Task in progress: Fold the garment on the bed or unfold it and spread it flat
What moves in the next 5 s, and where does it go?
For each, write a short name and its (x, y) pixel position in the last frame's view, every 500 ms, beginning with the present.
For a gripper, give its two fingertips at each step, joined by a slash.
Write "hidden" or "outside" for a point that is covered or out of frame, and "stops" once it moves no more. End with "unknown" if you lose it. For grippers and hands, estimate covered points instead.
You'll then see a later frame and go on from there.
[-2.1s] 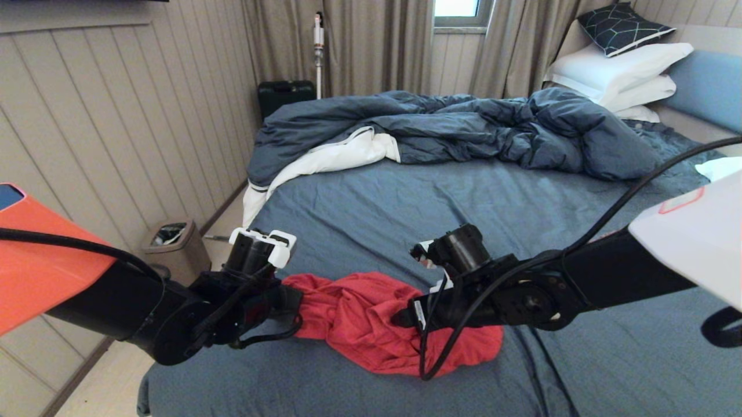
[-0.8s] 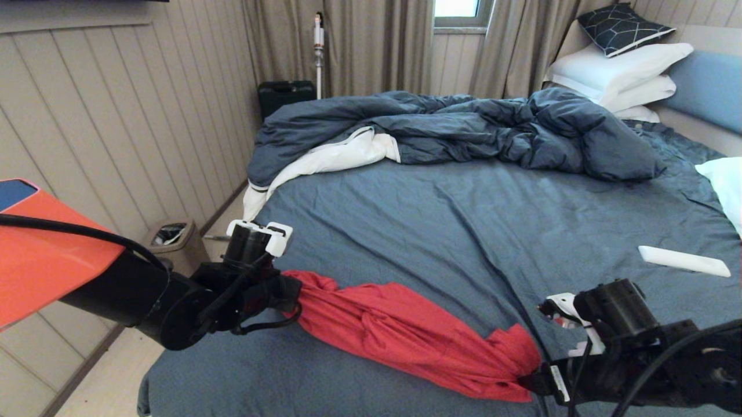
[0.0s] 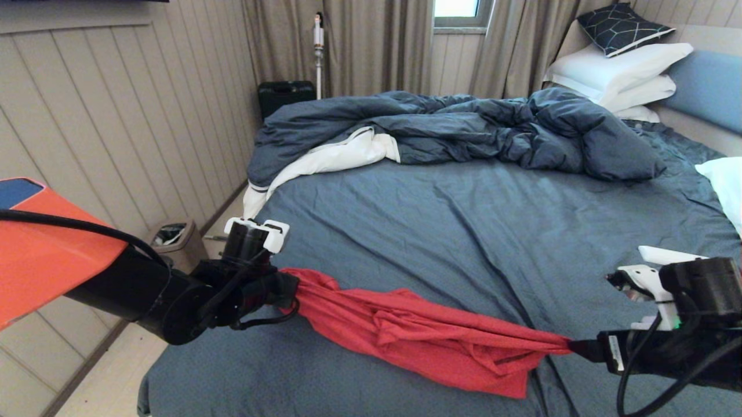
red T-shirt: (417, 335) (434, 328) (432, 327) (429, 327) (427, 327) (426, 326) (425, 324) (424, 319) (424, 305) (433, 302) (430, 303)
robot's right gripper: (573, 351)/(639, 346) (596, 294)/(665, 298) (602, 248)/(666, 254) (569, 254)/(629, 261) (539, 304)/(597, 307) (522, 305)/(576, 306) (532, 307)/(542, 306) (536, 253)/(538, 253) (547, 231)/(549, 231) (579, 239)/(581, 239) (564, 241)/(580, 243)

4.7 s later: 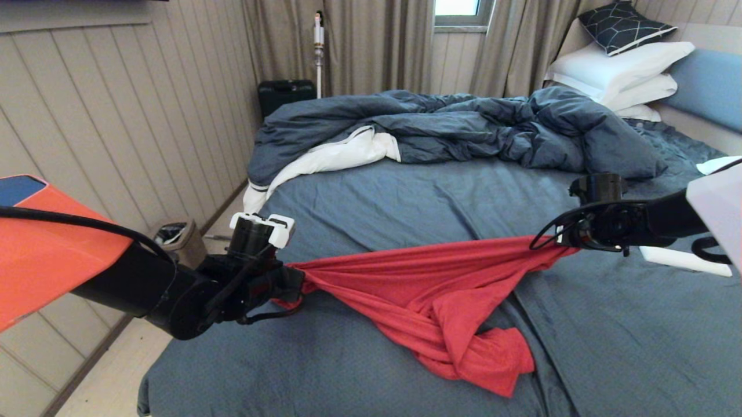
red T-shirt: (436, 301) (427, 304) (427, 305) (427, 306) (427, 306) (427, 306) (430, 306) (433, 307) (449, 313) (453, 315) (445, 313)
robot's left gripper: (280, 277)/(282, 277) (281, 277)/(283, 277) (282, 277)/(284, 277) (275, 288)/(276, 289) (274, 288)/(276, 289) (275, 289)/(277, 289) (275, 288)/(277, 288) (275, 284)/(277, 285) (267, 276)/(269, 276) (260, 265)/(262, 265) (255, 261)/(257, 262)
robot's right gripper: (578, 241)/(580, 241) (558, 240)/(584, 242) (523, 253)/(566, 257) (441, 283)/(487, 278) (416, 300)/(464, 290) (441, 325)/(486, 315) (472, 310)/(473, 310) (514, 320)/(516, 319) (592, 336)/(594, 336) (610, 345)/(612, 346) (605, 350)/(614, 351)

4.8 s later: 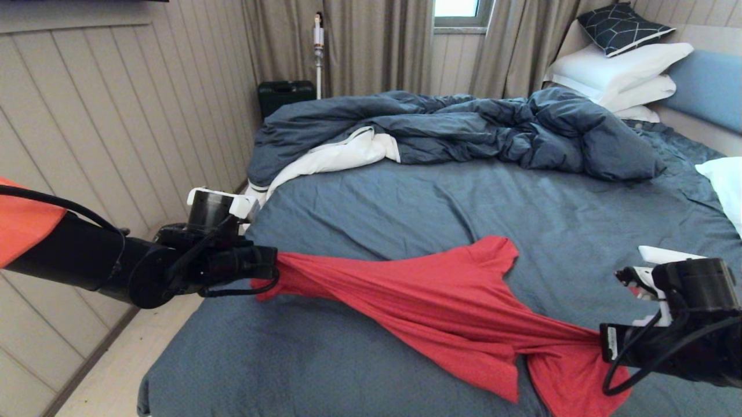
red T-shirt: (450, 314) (438, 312) (426, 310) (415, 308) stops
robot's left gripper: (257, 262)/(259, 262) (255, 261)/(257, 261) (253, 262)/(255, 262) (253, 264)/(255, 265) (251, 267)/(253, 267) (248, 270)/(261, 271) (236, 270)/(273, 274) (277, 326)/(324, 344) (303, 323)/(353, 343) (303, 324)/(358, 337) (302, 334)/(360, 337)
robot's right gripper: (611, 349)/(613, 349) (588, 348)/(622, 352) (561, 317)/(612, 323) (537, 280)/(559, 282) (525, 259)/(526, 259) (509, 258)/(510, 258) (505, 257)/(507, 257) (495, 265)/(496, 265) stops

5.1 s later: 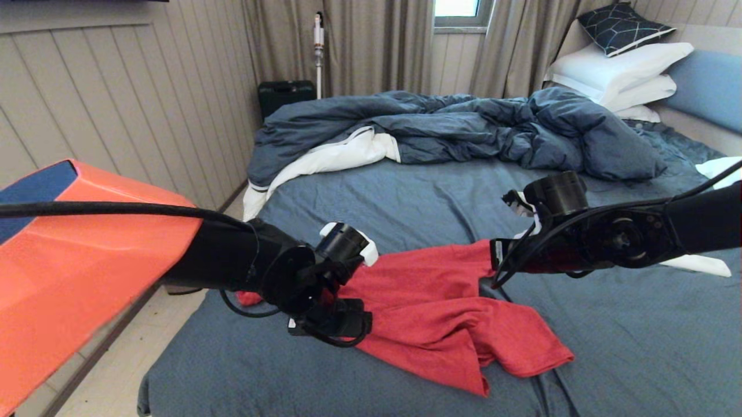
red T-shirt: (413, 312) (413, 312) (413, 312) (409, 313) (405, 316) (400, 320) (390, 334) (385, 339) stops
robot's left gripper: (305, 331)/(362, 335) (300, 323)/(353, 330) (297, 325)/(350, 333) (321, 326)/(333, 328) (322, 328)/(323, 328) (281, 360)/(283, 360) outside outside (265, 410)/outside (264, 326)/(316, 339) (273, 289)/(321, 297)
robot's right gripper: (497, 263)/(498, 263) (499, 262)/(500, 262) (499, 262)/(501, 262) (501, 260)/(503, 260) (503, 258)/(504, 258) (505, 254)/(506, 254) (507, 251)/(508, 251) (506, 253)/(507, 253) stops

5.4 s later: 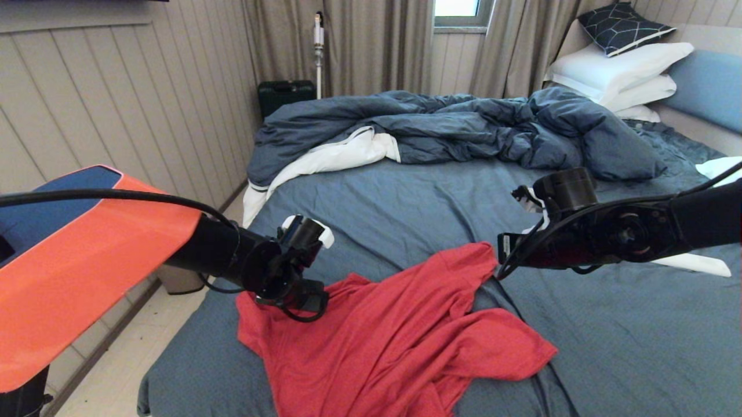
red T-shirt: (385, 339) (385, 339) (385, 333) (386, 325) stops
robot's left gripper: (270, 299)/(317, 307) (297, 300)/(304, 301) (295, 270)/(296, 270) (287, 226)/(287, 227) (278, 215)/(279, 215) (275, 231)/(276, 231) (260, 229)/(282, 237) (252, 225)/(286, 237) (251, 225)/(291, 239) (240, 226)/(285, 238) (237, 319)/(246, 319)

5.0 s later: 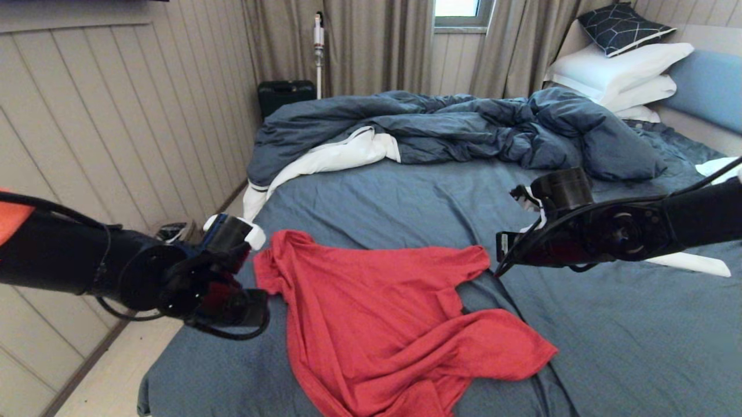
red T-shirt: (386, 324) (386, 324) (386, 324) (386, 324) (386, 324) (386, 324) (386, 324) (386, 324) (386, 324) (392, 326) (407, 338)
robot's left gripper: (237, 319)/(246, 319) (200, 363)/(202, 363) (188, 382)/(189, 382) (188, 382)/(189, 382) (188, 385)/(189, 385) stops
robot's right gripper: (503, 257)/(504, 257) (513, 271)/(514, 271) (557, 334)/(559, 334) (556, 333)/(558, 333) (551, 334)/(553, 334) (544, 336)/(554, 336) (531, 344)/(570, 343) (522, 353)/(571, 352) (532, 352)/(547, 352) (567, 356)/(569, 356) outside

